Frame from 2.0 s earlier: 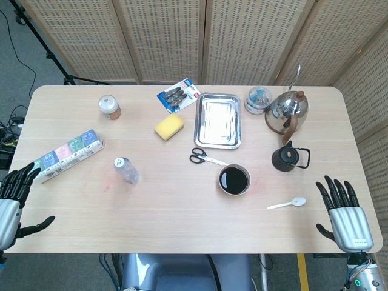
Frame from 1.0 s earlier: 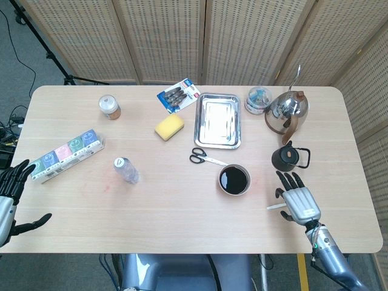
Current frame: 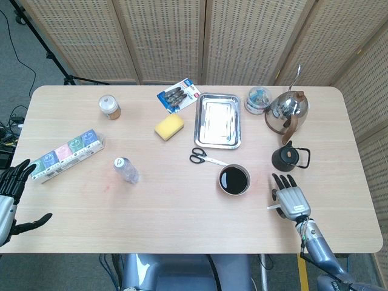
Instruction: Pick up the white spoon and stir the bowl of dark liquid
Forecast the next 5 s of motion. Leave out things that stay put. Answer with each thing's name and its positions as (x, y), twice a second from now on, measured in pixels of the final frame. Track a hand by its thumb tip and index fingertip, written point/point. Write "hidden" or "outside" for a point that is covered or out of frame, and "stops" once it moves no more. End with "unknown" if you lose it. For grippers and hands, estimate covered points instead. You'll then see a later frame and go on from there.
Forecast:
white plastic spoon: (289, 204) (289, 204) (289, 204) (289, 203) (287, 201) (284, 201) (272, 194) (254, 184) (235, 176) (227, 176) (226, 177)
right robot hand: (277, 209)/(275, 199) (275, 209)/(273, 201) (273, 210)/(272, 204) (273, 208)/(272, 205) (273, 207)/(272, 205) (272, 206)/(272, 203) (264, 198)/(263, 193) (248, 186)/(247, 180) (232, 179)/(229, 171) (223, 182)/(221, 172) (222, 182)/(220, 173)

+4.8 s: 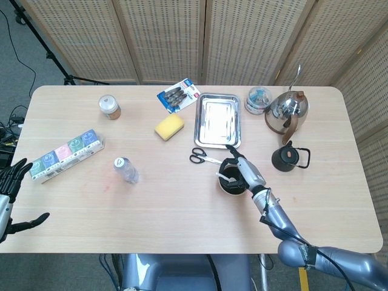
white plastic spoon: (226, 178) (226, 176) (226, 175) (229, 174) (231, 175) (225, 173) (236, 173) (230, 173) (231, 173) (235, 177) (231, 174)
left robot hand: (48, 214)/(32, 164) (49, 213)/(33, 163) (50, 213)/(33, 163) (51, 213)/(36, 163) (52, 214)/(37, 164) (50, 213)/(33, 163) (53, 215)/(38, 165) (53, 214)/(37, 164) (54, 214)/(39, 164) (56, 215)/(42, 165) (53, 214)/(39, 165)
right robot hand: (222, 183)/(220, 173) (222, 182)/(220, 172) (223, 179)/(221, 170) (228, 178)/(225, 169) (229, 180)/(227, 171) (222, 178)/(220, 169) (238, 179)/(235, 169) (230, 179)/(227, 169) (231, 179)/(229, 169) (236, 183)/(235, 173) (231, 179)/(229, 169)

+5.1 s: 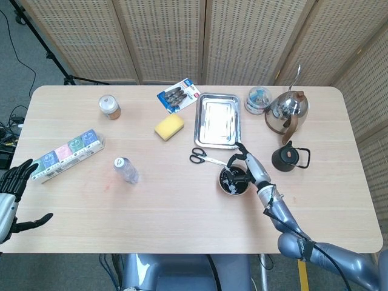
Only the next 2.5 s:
white plastic spoon: (230, 173) (240, 176) (237, 175) (235, 175) (223, 177) (222, 177)
right robot hand: (230, 177)/(228, 167) (243, 182)/(241, 172) (239, 180)/(236, 169) (238, 181)/(236, 170) (232, 187)/(233, 157) (265, 189)/(259, 154)

